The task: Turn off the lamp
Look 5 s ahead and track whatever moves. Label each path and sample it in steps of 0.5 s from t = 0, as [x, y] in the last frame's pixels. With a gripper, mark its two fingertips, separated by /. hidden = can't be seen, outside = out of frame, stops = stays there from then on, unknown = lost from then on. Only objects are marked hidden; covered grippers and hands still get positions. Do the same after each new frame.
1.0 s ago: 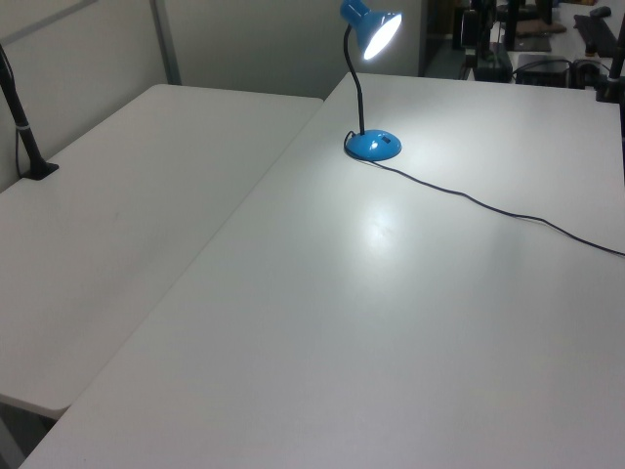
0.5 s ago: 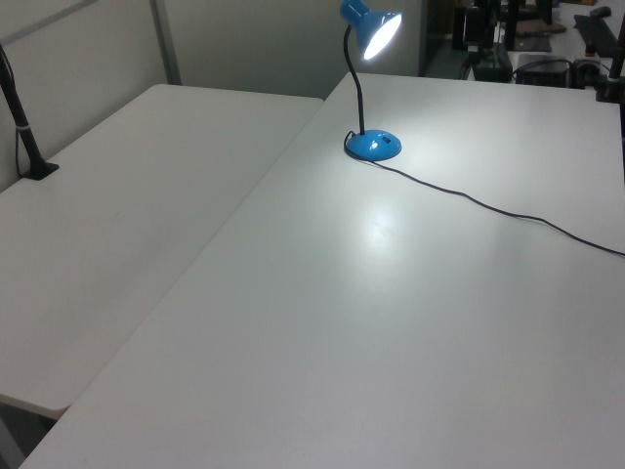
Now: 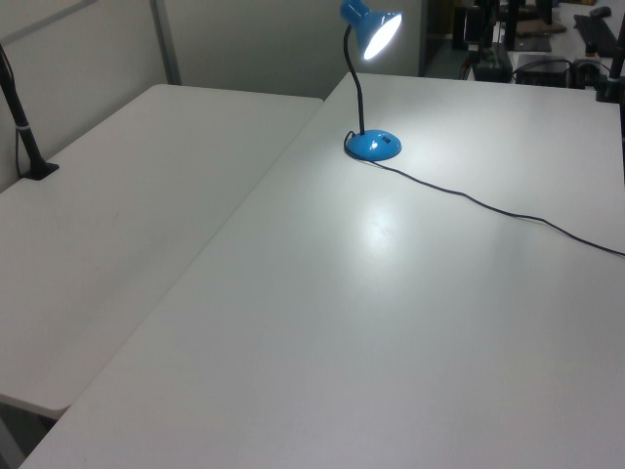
gripper: [487, 47]/[475, 63] [456, 64]/[453, 68] [422, 92]/[422, 93] [413, 118]/[413, 118] [407, 130]/[407, 130] [395, 133]/[395, 134] [384, 136]/[384, 137] [383, 137]/[383, 137] [381, 135]/[380, 135] [389, 143]/[389, 144] [395, 148]/[395, 148]

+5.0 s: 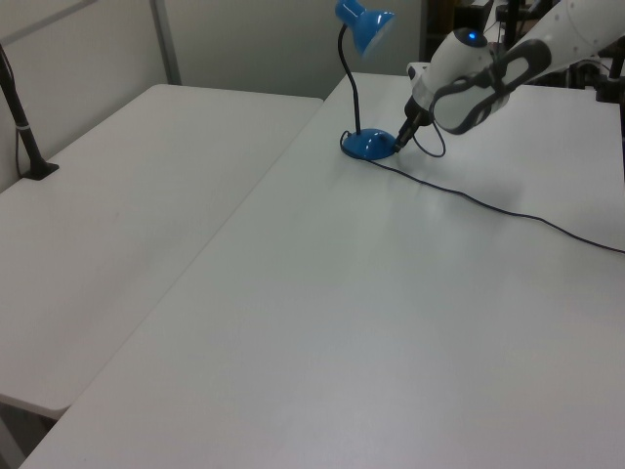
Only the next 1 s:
gripper: [395, 148]/[394, 148] [399, 132]/[398, 132] [461, 95]/[456, 104]

